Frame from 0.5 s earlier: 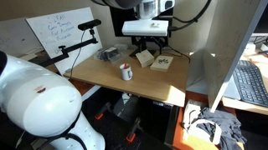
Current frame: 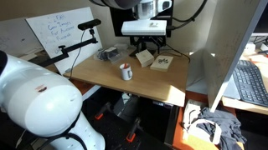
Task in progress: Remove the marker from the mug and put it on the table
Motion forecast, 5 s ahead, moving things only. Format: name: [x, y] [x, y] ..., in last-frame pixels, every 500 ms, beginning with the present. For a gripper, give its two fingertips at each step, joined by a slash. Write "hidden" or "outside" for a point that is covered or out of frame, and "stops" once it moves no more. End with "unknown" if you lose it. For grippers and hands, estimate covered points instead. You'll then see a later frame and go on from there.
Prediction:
gripper: [159, 53]/[140, 52] [139, 53]/[125, 53] [135, 57]/[124, 56] [135, 56]/[123, 56] [134, 58]/[123, 59] [129, 61]/[123, 61] [129, 64]/[123, 64] [127, 65]/[124, 65] stops

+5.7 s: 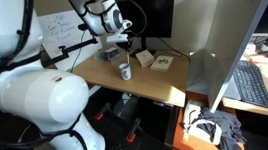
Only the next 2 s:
marker with orange cap: [128, 57] [126, 58] [126, 60] [127, 63] [128, 65]
gripper: [129, 51]/[127, 51] [125, 50]/[124, 49] [131, 54]/[130, 53] [130, 60]/[130, 59] [136, 60]/[131, 56]

